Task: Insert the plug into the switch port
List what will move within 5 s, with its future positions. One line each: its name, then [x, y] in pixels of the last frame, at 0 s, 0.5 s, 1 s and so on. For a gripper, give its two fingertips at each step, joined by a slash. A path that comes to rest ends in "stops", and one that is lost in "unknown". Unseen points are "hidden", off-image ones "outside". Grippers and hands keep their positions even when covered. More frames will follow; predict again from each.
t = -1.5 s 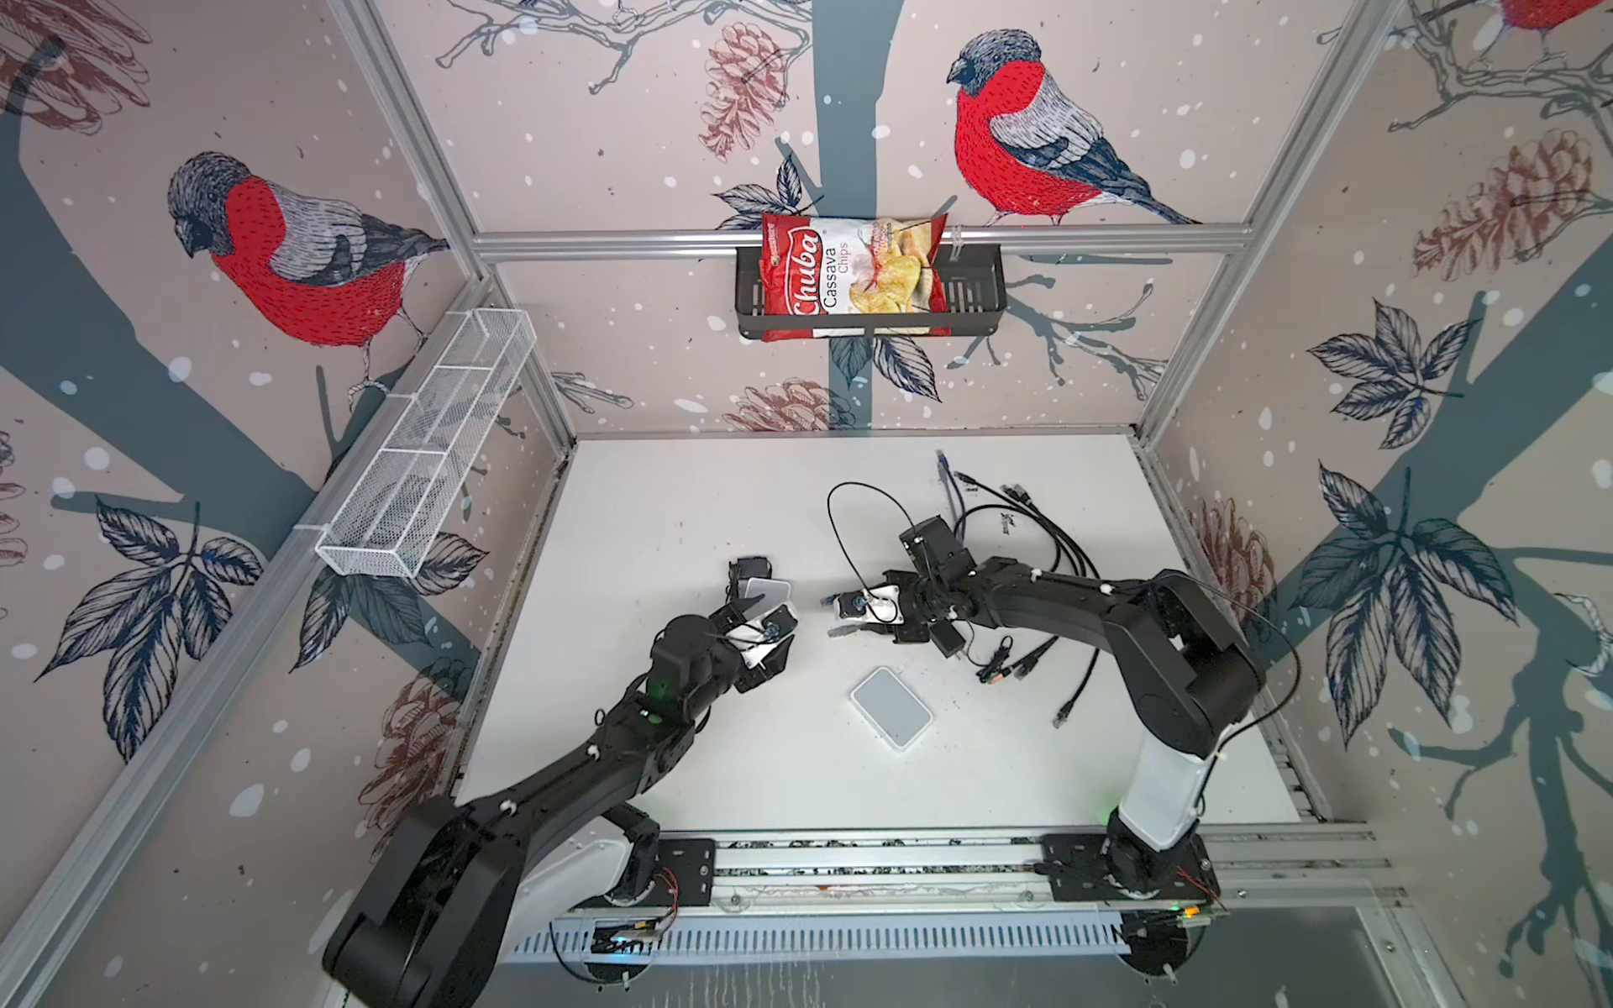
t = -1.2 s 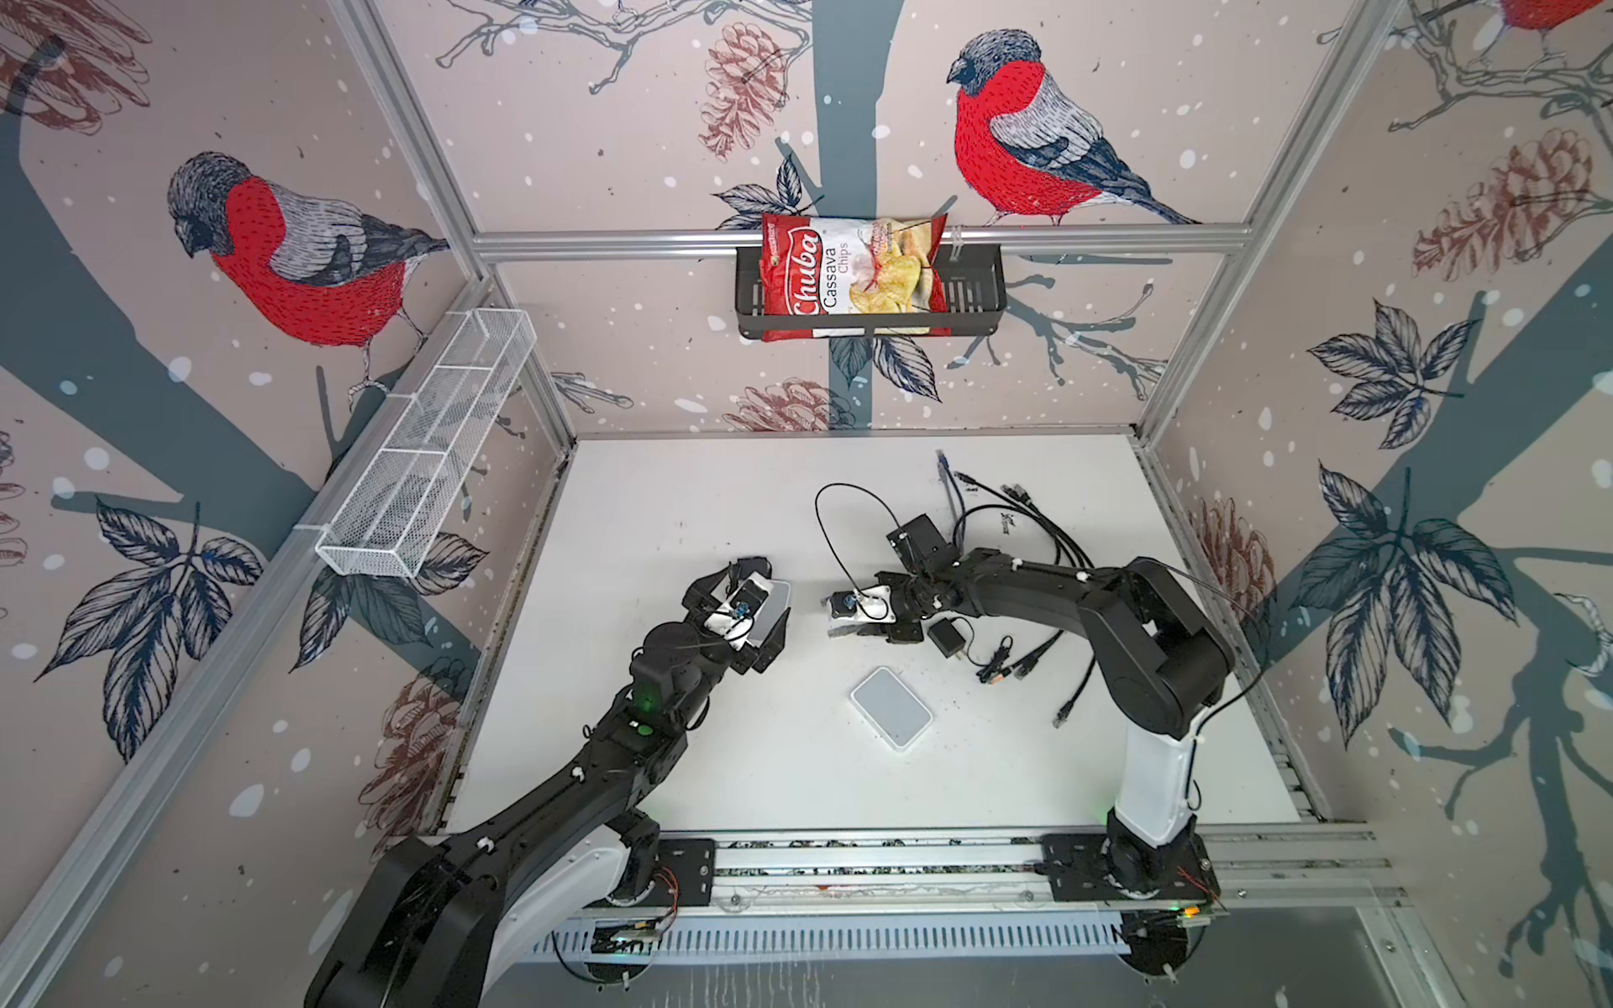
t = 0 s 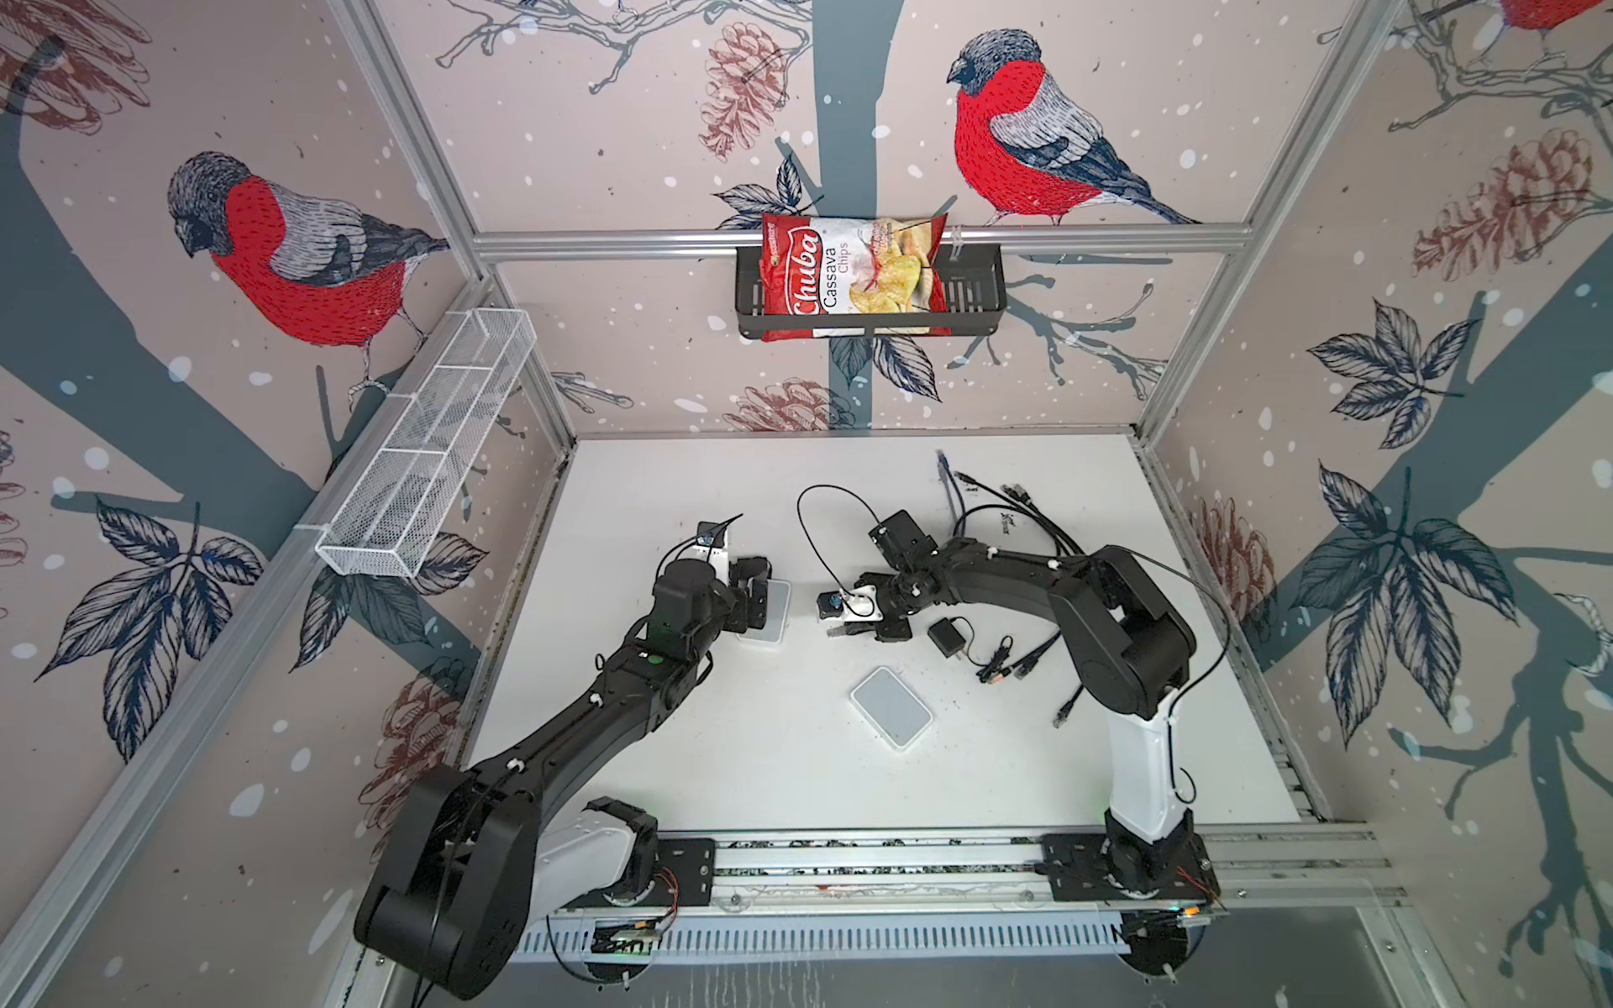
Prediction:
robot's left gripper: [703, 566]/[763, 576] [715, 593]/[772, 597] [728, 607]/[785, 615] [733, 620]/[785, 629] [739, 626]/[780, 633] stops
robot's right gripper: [851, 631]/[850, 627] [837, 603]/[838, 598] [830, 597]/[831, 593] [829, 598]/[830, 594] [824, 595]/[825, 590] [820, 606]/[821, 601] stops

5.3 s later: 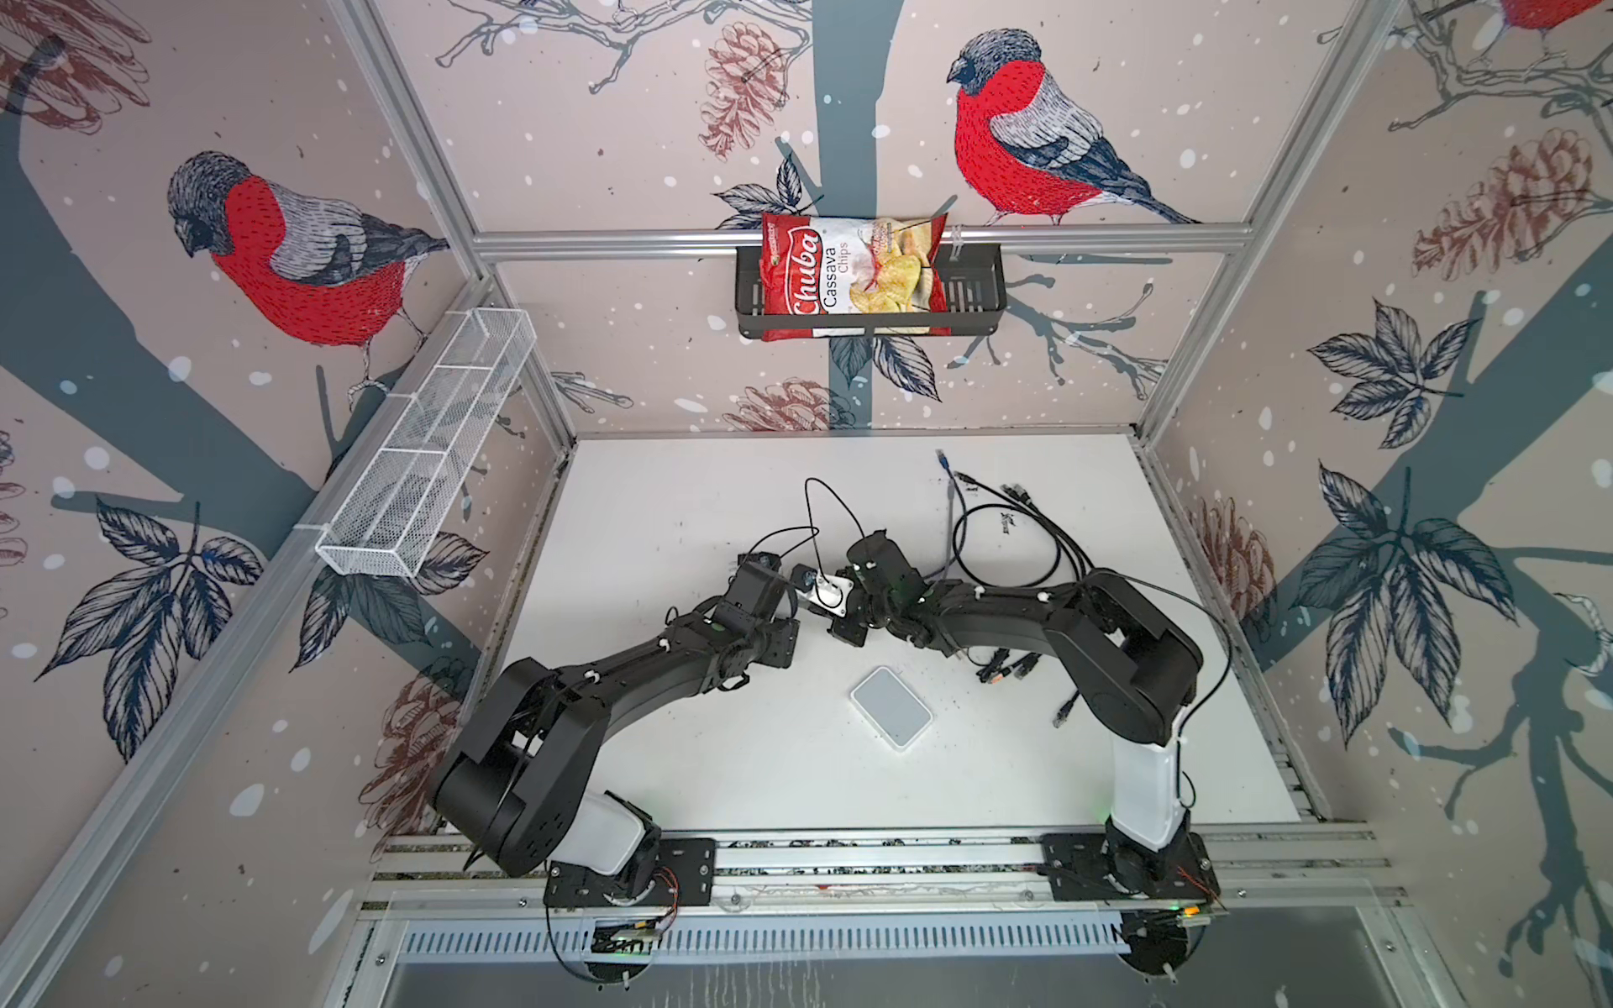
small grey network switch: [774, 605] [776, 595] [770, 581] stops
robot's left gripper: [754, 627]/[796, 638] [752, 614]/[795, 621] [756, 587]/[798, 589] [744, 590]/[785, 590] [732, 579]/[789, 578] [729, 573]/[788, 574] [727, 593]/[785, 594] [732, 586]/[789, 589] [740, 582]/[796, 586] [745, 580]/[800, 585] [776, 580]/[832, 602]
robot's right gripper: [807, 609]/[809, 604] [808, 593]/[811, 585] [831, 555]/[838, 540] [864, 545]/[872, 532] [894, 520]/[905, 508] [898, 521]/[909, 511] [972, 504]/[985, 500] [1061, 551]/[1074, 554] [1074, 569]/[1086, 571] [1078, 572]/[1082, 573] [1081, 543]/[1083, 543]

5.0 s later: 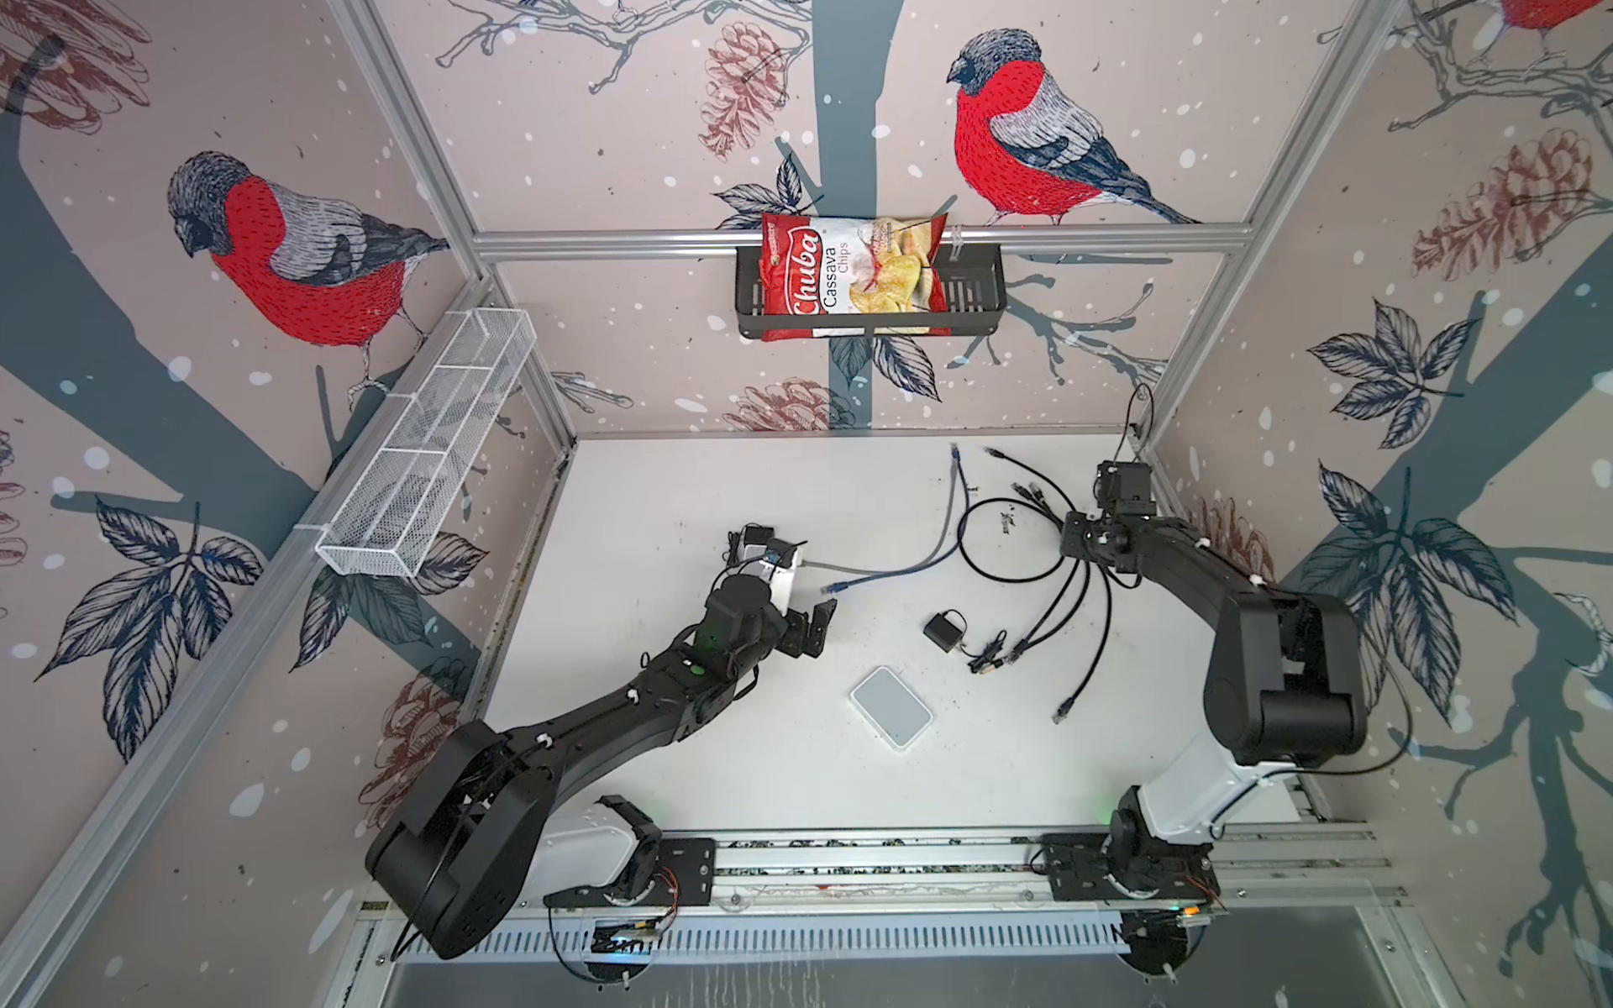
black ethernet cable: [1053, 547] [1026, 517] [1033, 507] [1008, 494] [973, 491] [960, 493] [953, 517] [934, 548] stops
robot's left gripper: [778, 580]/[833, 603] [853, 582]/[899, 624] [891, 584]/[932, 631] [908, 585]/[946, 637] [905, 582]/[943, 629] [913, 596]/[930, 617] [901, 606]/[910, 618] [871, 608]/[883, 625] [793, 574]/[842, 599] [751, 584]/[810, 596] [727, 587]/[787, 593]
robot's right gripper: [1080, 539]/[1083, 540] [1049, 504]/[1051, 505] [1068, 490]/[1071, 490] [1038, 485]/[1041, 485] [999, 484]/[1001, 484] [988, 486]/[990, 486] [993, 506]/[1001, 507] [959, 540]/[971, 532] [900, 570]/[903, 553] [875, 622]/[873, 606] [871, 635]/[869, 620]

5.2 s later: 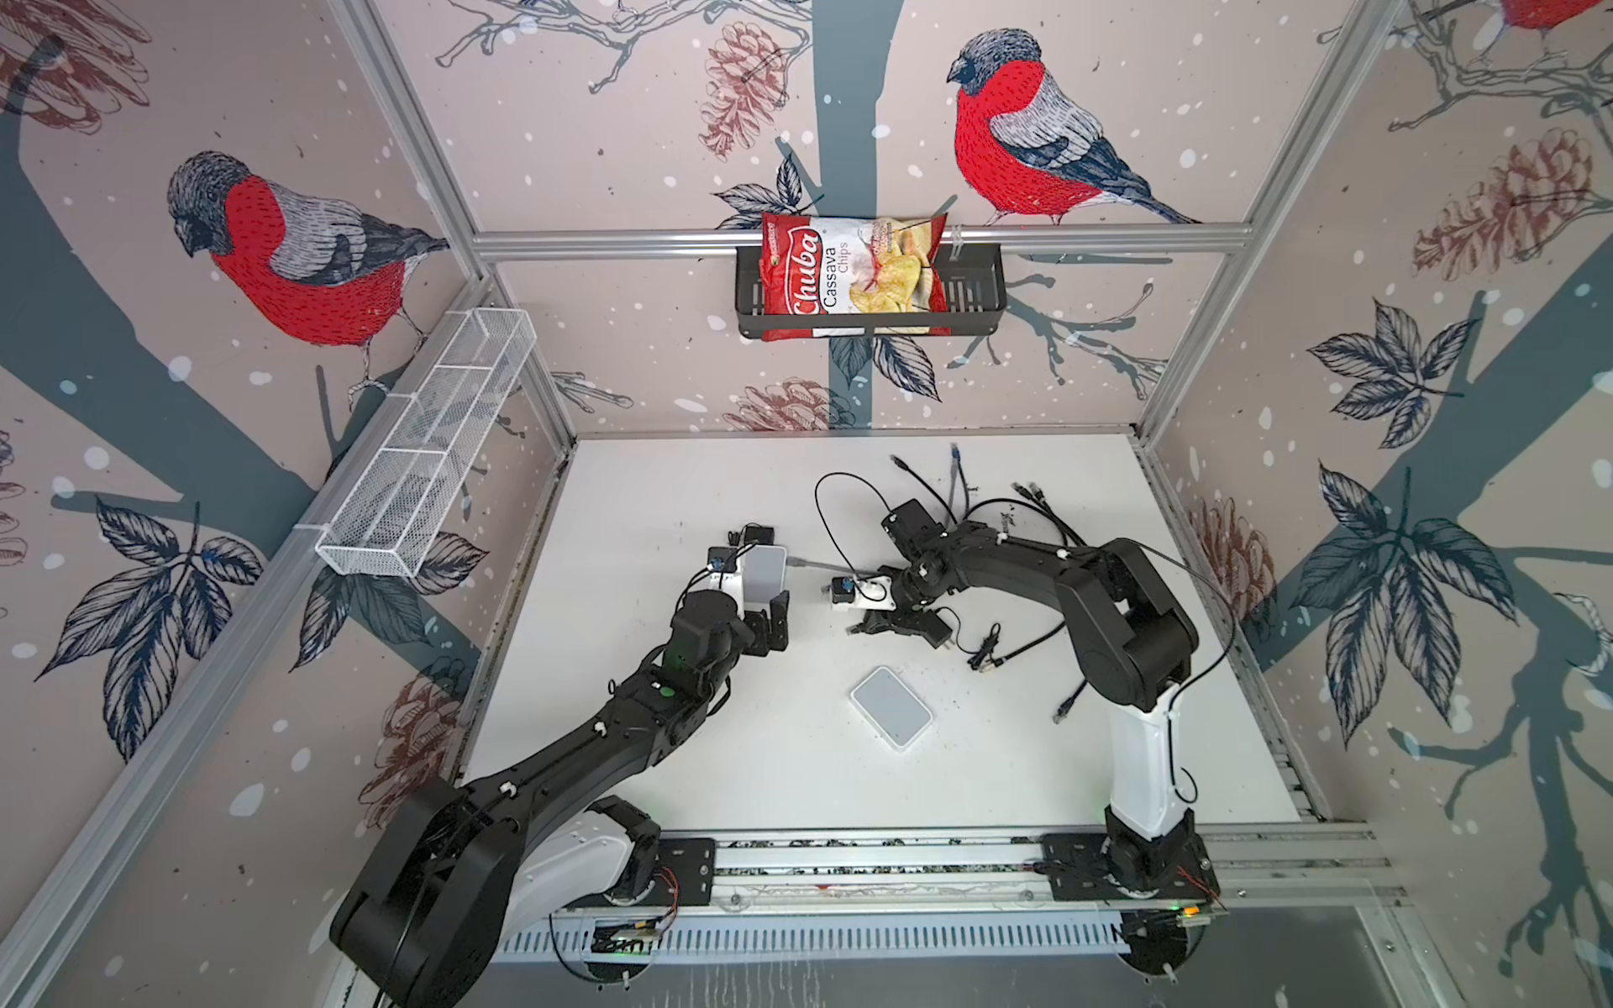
robot's left gripper: [725, 588]/[785, 594] [701, 592]/[761, 588] [706, 594]/[765, 589] [718, 591]/[776, 588] [719, 578]/[771, 570] [739, 570]/[778, 561] [745, 573]/[780, 565] stops
robot's right gripper: [869, 632]/[867, 623] [865, 626]/[865, 622] [866, 586]/[867, 582] [863, 584]/[865, 580] [835, 600]/[836, 596] [814, 598]/[814, 594] [804, 591]/[804, 587] [800, 597]/[800, 593] stops

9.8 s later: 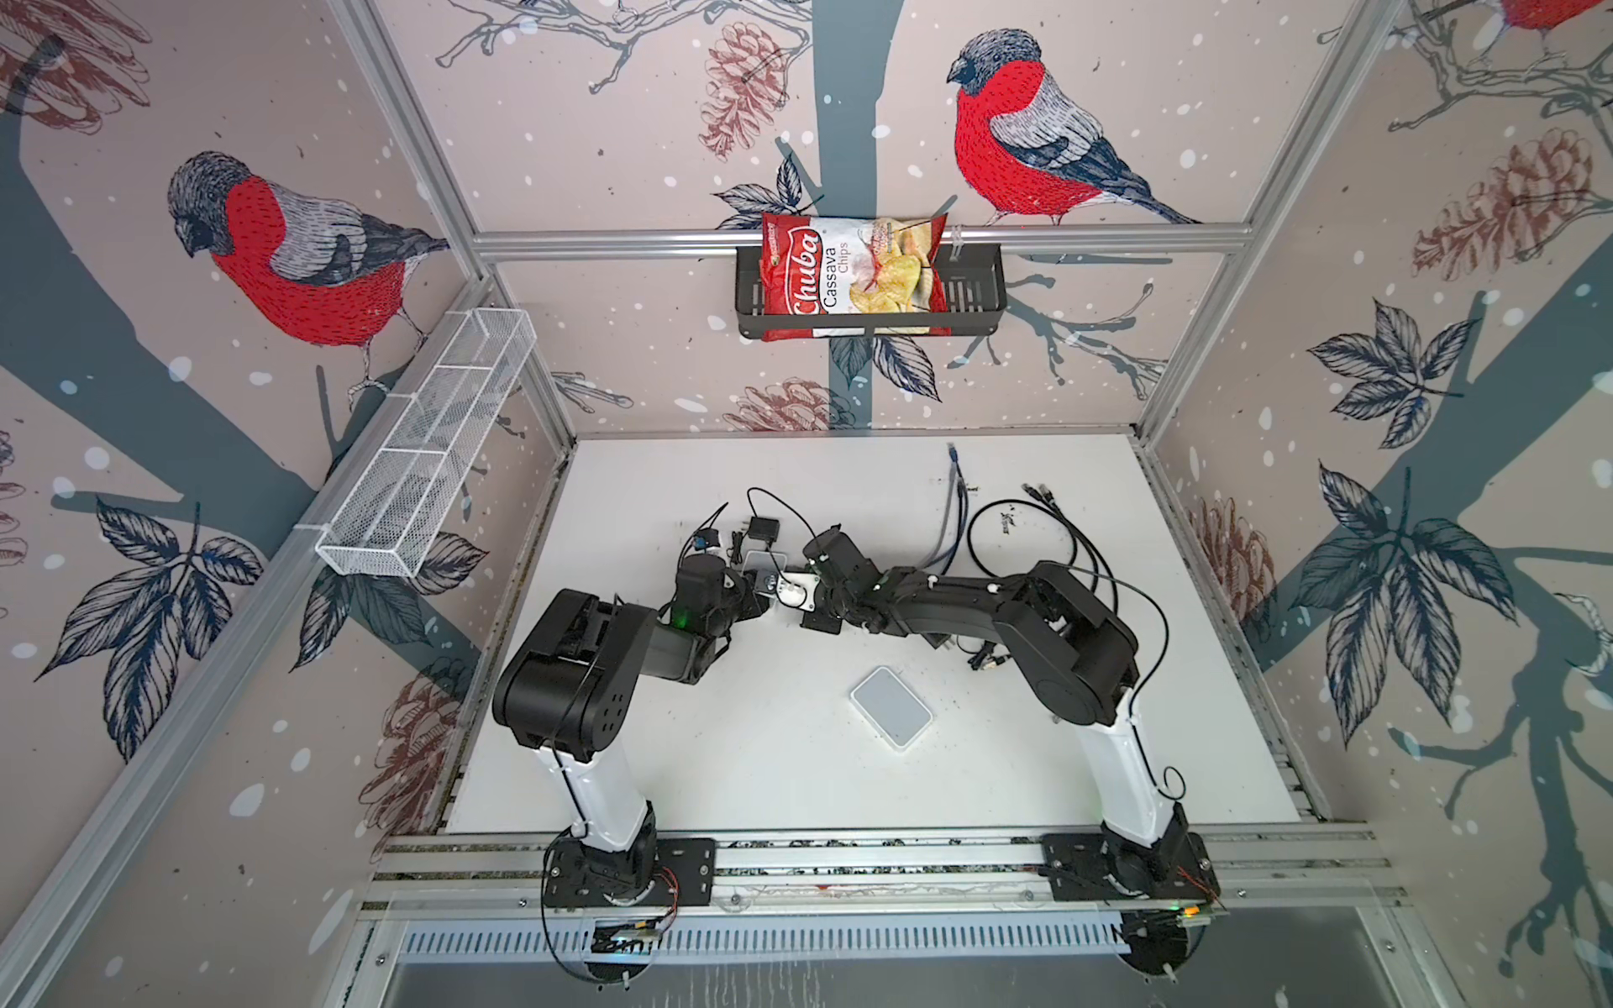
robot's left gripper: [746, 583]/[773, 577] [740, 583]/[767, 575] [726, 561]/[757, 553] [712, 563]/[752, 552] [696, 567]/[748, 553] [689, 567]/[743, 552] [704, 574]/[758, 567] [759, 593]/[814, 603] [810, 628]/[863, 659] [867, 662]/[914, 712] [876, 685]/[913, 744]
robot's right gripper: [789, 599]/[790, 595] [782, 597]/[783, 592] [779, 571]/[780, 566] [775, 568]/[777, 562] [775, 573]/[779, 555] [784, 548]/[791, 529] [835, 523]/[848, 508] [910, 555]/[927, 547] [935, 623]/[951, 617] [938, 640]/[955, 635] [951, 617]/[969, 614]

